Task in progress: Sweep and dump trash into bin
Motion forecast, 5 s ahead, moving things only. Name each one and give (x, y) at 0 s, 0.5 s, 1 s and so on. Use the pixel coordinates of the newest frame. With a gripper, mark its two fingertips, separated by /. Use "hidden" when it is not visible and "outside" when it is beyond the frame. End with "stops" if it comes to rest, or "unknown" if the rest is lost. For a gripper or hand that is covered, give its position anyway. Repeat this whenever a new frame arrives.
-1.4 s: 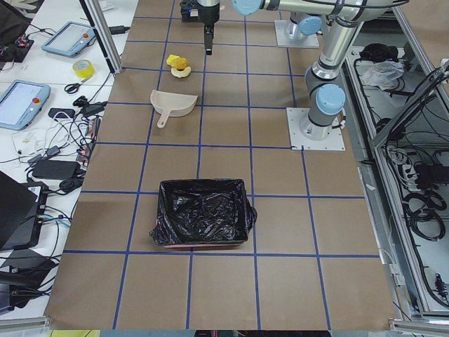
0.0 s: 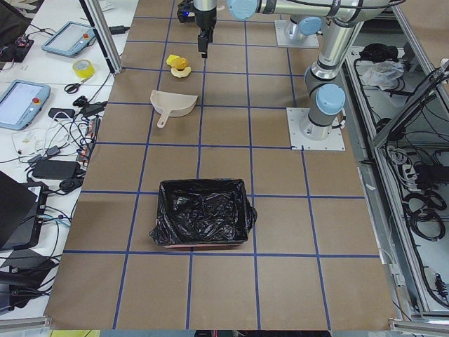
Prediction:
beige brush with black bristles: (198, 15) (198, 15) (198, 15) (198, 15) (197, 15) (197, 16) (196, 16) (193, 13) (191, 23) (189, 34) (187, 45)
robot's left gripper: (201, 62)/(210, 49) (192, 74)/(209, 63) (173, 90)/(193, 84) (157, 104)/(178, 103) (153, 109)/(173, 111) (155, 116)/(174, 117) (156, 118)/(174, 119) (155, 119)/(174, 120) (157, 120)/(173, 120) (160, 121)/(170, 121) (162, 122)/(169, 122)
robot's right gripper: outside outside (210, 4)/outside (215, 12)/(212, 5) (219, 17)/(217, 10) (220, 17)/(217, 12) (218, 16)/(218, 13) (214, 14)/(214, 12) (211, 22)/(212, 19) (212, 38)/(213, 35) (209, 47)/(209, 44)

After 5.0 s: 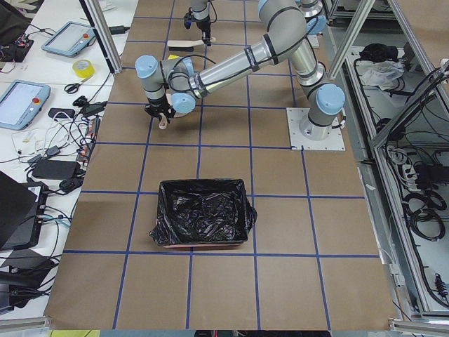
beige brush with black bristles: (187, 45) (187, 48) (187, 52) (187, 55) hidden hidden hidden hidden hidden hidden hidden
robot's right gripper: (209, 47)/(209, 44) (206, 48)/(207, 45) (207, 53)/(207, 49) (208, 58)/(208, 55) (210, 65)/(210, 62) (212, 72)/(213, 68) (211, 76)/(213, 73) (209, 80)/(211, 78) (208, 84)/(209, 81) (207, 86)/(208, 83) (205, 87)/(207, 84)

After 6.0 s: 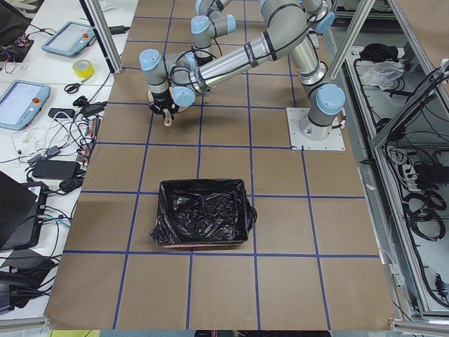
robot's right gripper: (207, 92)/(209, 89) (207, 94)/(208, 91) (207, 95)/(208, 93) (207, 92)/(208, 90) (207, 87)/(209, 86) (207, 87)/(210, 85) (204, 85)/(207, 84) (205, 88)/(207, 86) (201, 88)/(203, 86) (200, 83)/(202, 81) (193, 70)/(195, 68)

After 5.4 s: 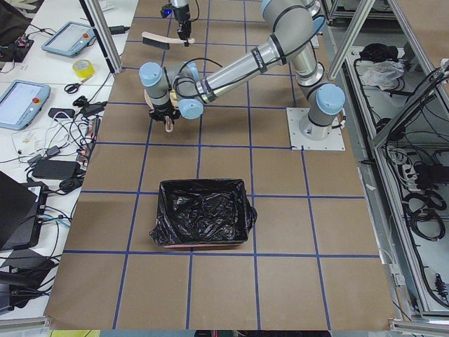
beige dustpan: (167, 102) (171, 109) (175, 117) (183, 138) (194, 172) (206, 206) (210, 225) (206, 225) (202, 210) (197, 191) (185, 156)
beige brush with black bristles: (162, 41) (170, 26) (179, 12) (185, 6) (187, 9) (190, 12) (192, 14) (193, 14) stops
yellow and green sponge: hidden hidden hidden hidden hidden hidden (210, 212) hidden hidden (201, 220) (201, 220)
orange-yellow potato: hidden hidden hidden hidden hidden hidden (199, 217) (188, 199) (184, 198) (181, 200) (181, 200)
pale yellow crescent slice: hidden hidden (190, 122) (196, 139) (206, 172) (217, 205) (219, 218) (210, 208) (212, 202) (217, 196) (218, 195)
robot's left gripper: (166, 124)/(173, 123) (167, 124)/(174, 124) (173, 138)/(181, 137) (183, 164)/(192, 163) (182, 202)/(192, 203) (189, 252)/(200, 253) (189, 255)/(200, 256) (182, 248)/(193, 248) (183, 238)/(194, 239) (170, 220)/(181, 222) (154, 171)/(164, 172)
robot's right gripper: (186, 48)/(188, 46) (190, 23)/(192, 21) (201, 9)/(202, 7) (208, 6)/(208, 4) (209, 8)/(209, 6) (212, 14)/(212, 12) (213, 14)/(213, 12) (213, 14)/(213, 11) (212, 13)/(212, 6) outside outside

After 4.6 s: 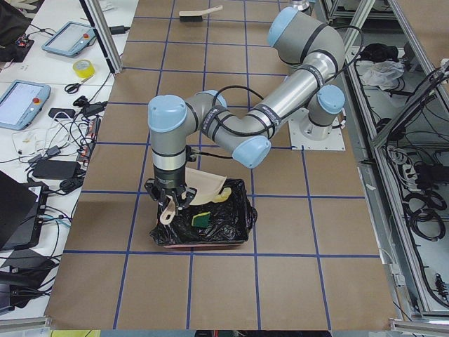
beige dustpan: (196, 188) (183, 151) (176, 127) (174, 110) (174, 101) stops
robot's left gripper: (168, 215)/(178, 217) (152, 163)/(161, 164) (148, 126)/(156, 126) (158, 117)/(165, 118) (162, 119)/(169, 120) (162, 121)/(168, 121) (161, 121)/(171, 122) (159, 112)/(172, 113) (165, 85)/(179, 84) (187, 59)/(199, 52) (203, 43)/(210, 32)

